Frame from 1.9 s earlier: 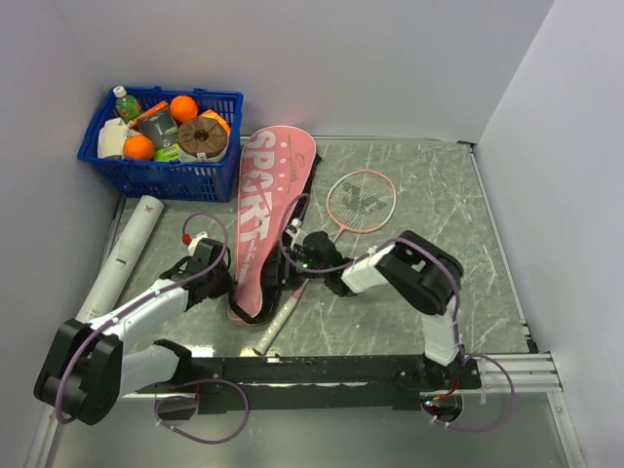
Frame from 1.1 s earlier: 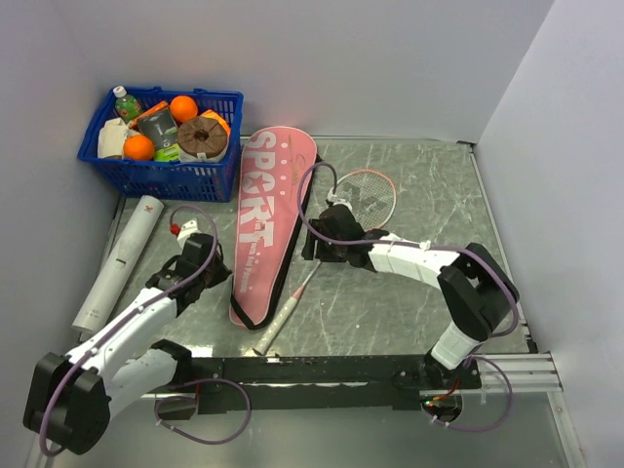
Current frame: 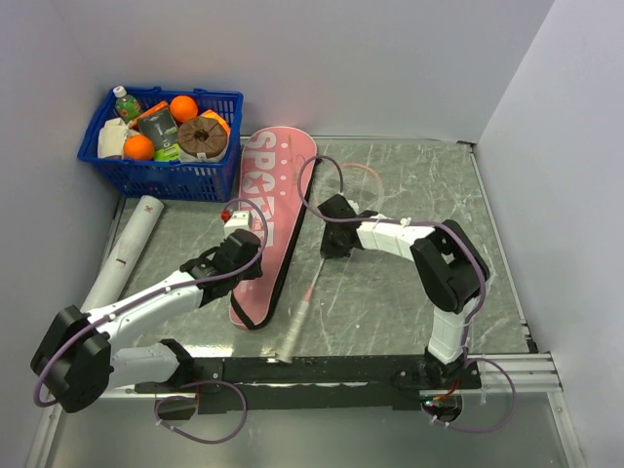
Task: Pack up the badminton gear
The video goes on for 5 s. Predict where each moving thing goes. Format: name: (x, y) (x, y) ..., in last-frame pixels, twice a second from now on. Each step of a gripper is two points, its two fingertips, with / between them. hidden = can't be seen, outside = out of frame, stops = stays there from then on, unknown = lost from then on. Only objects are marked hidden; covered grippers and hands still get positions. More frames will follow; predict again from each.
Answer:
pink badminton racket: (331, 241) (347, 243) (353, 265) (355, 285) (353, 298) (351, 300) (348, 301) (344, 301) (324, 281) (302, 258) (294, 229)
robot's left gripper: (250, 264)/(259, 263) (249, 260)/(258, 260) (251, 261)/(266, 262) (271, 272)/(288, 277) (268, 266)/(287, 272) (269, 267)/(279, 270) (273, 269)/(273, 269) (273, 260)/(273, 260) (274, 262)/(274, 262) (275, 264)/(275, 264) (279, 270)/(279, 270)
robot's right gripper: (326, 256)/(326, 256) (345, 262)/(345, 262) (355, 288)/(355, 288) (359, 310)/(359, 310) (356, 317)/(356, 317) (355, 320)/(355, 320) (354, 320)/(354, 320) (350, 322)/(350, 322) (333, 310)/(333, 310) (306, 279)/(306, 279) (296, 236)/(296, 236)

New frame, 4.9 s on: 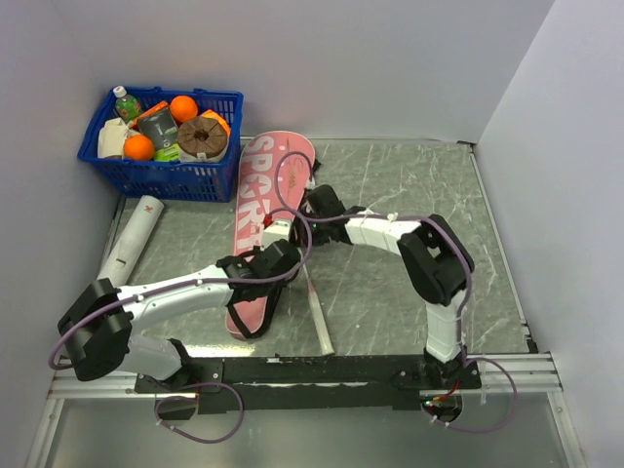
pink badminton racket: (295, 231) (286, 216) (283, 211) (283, 211) (283, 212) (282, 212) (279, 212) (274, 211) (269, 211) hidden hidden
robot's right gripper: (298, 244)/(298, 244) (283, 222)/(284, 222) (292, 237)/(304, 238) (307, 275)/(319, 275) (297, 298)/(308, 298) (295, 306)/(306, 306) (283, 307)/(289, 307) (263, 304)/(269, 304) (257, 300)/(264, 301) (279, 300)/(286, 300) (273, 306)/(277, 306)

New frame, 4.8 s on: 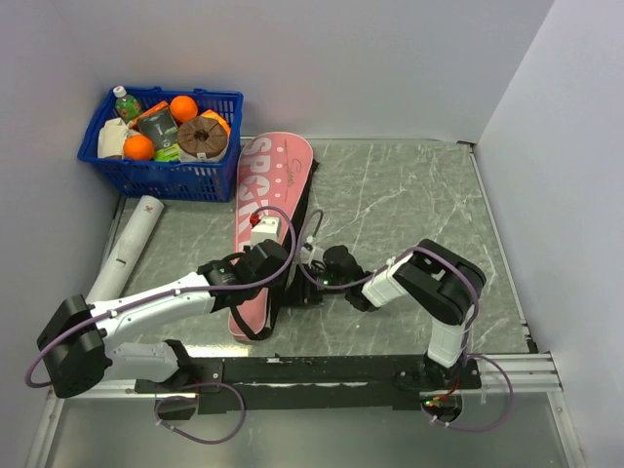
pink SPORT racket bag: (268, 223) (267, 224) (267, 224) (268, 225) (271, 230) (274, 239) (274, 244) (297, 239) (309, 238) (315, 230) (311, 213)
robot's left gripper: (274, 268)/(274, 268) (275, 269)/(275, 269) (269, 271)/(269, 271) (274, 273)/(274, 273) (287, 282)/(287, 282) (296, 298)/(296, 298) (295, 304)/(295, 304) (292, 303)/(301, 305) (315, 315)/(323, 318) (307, 305)/(316, 307) (270, 278)/(279, 276)
robot's right gripper: (278, 303)/(282, 303) (264, 302)/(267, 302) (255, 303)/(258, 303) (307, 277)/(319, 279) (314, 220)/(328, 226) (306, 197)/(319, 205) (306, 195)/(307, 196) (340, 206)/(340, 206) (367, 215)/(368, 216) (374, 221)/(381, 236) (395, 196)/(410, 212)

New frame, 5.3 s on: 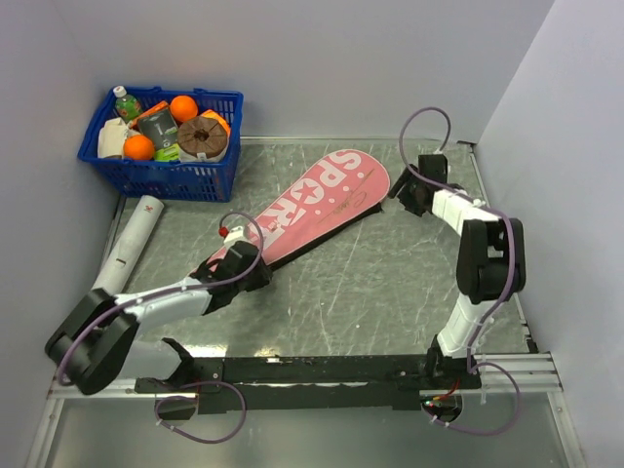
pink SPORT racket bag: (306, 211) (306, 211) (305, 211) (297, 218) (298, 240) (322, 249) stops
robot's left gripper: (265, 276)/(272, 273) (288, 266)/(296, 265) (284, 269)/(293, 268) (277, 273)/(286, 272) (281, 282)/(290, 281) (291, 287)/(301, 288) (297, 283)/(308, 285) (298, 284)/(310, 287) (297, 285)/(310, 288) (299, 288)/(311, 291) (288, 268)/(302, 270)
robot's right gripper: (390, 195)/(407, 207) (388, 179)/(401, 189) (381, 185)/(388, 190) (384, 197)/(384, 197) (400, 246)/(400, 246) (426, 254)/(432, 259) (403, 261)/(414, 267) (407, 282)/(418, 287) (406, 278)/(418, 282) (405, 280)/(410, 281) (406, 281)/(406, 281)

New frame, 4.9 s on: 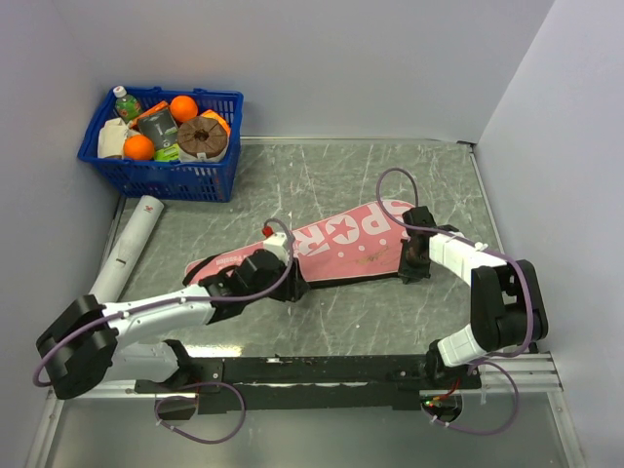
pink SPORT racket bag: (325, 250) (325, 250) (324, 250) (323, 252) (326, 251) (347, 236) (361, 225) (364, 227) (368, 229) (358, 236) (357, 242)
robot's left gripper: (295, 283)/(308, 286) (274, 246)/(288, 245) (281, 252)/(292, 251) (283, 251)/(294, 250) (267, 251)/(283, 249) (244, 258)/(264, 253) (221, 261)/(238, 252) (233, 258)/(236, 257) (238, 264)/(239, 263) (248, 274)/(250, 273) (237, 279)/(247, 275)
robot's right gripper: (406, 281)/(406, 281) (403, 281)/(403, 281) (385, 283)/(385, 283) (319, 292)/(319, 292) (305, 294)/(305, 294) (343, 270)/(343, 270) (360, 264)/(360, 264) (358, 264)/(358, 264) (310, 280)/(310, 280) (253, 302)/(253, 302) (260, 307)/(260, 307)

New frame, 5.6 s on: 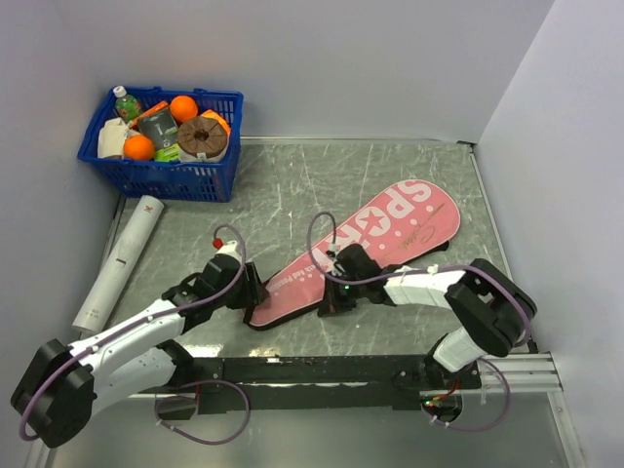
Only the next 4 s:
pink SPORT racket bag: (368, 248) (368, 246) (341, 225) (335, 233) (332, 241) (334, 241) (339, 242) (344, 243) (344, 243)
robot's left gripper: (252, 296)/(267, 294) (257, 301)/(274, 301) (263, 300)/(280, 300) (258, 302)/(276, 302) (261, 307)/(274, 307) (273, 301)/(283, 301) (275, 298)/(285, 298) stops
robot's right gripper: (319, 314)/(319, 314) (341, 299)/(341, 299) (333, 269)/(333, 269) (323, 305)/(323, 305) (314, 312)/(314, 312) (301, 331)/(301, 331) (277, 355)/(277, 355) (261, 355)/(261, 355) (251, 349)/(258, 351)

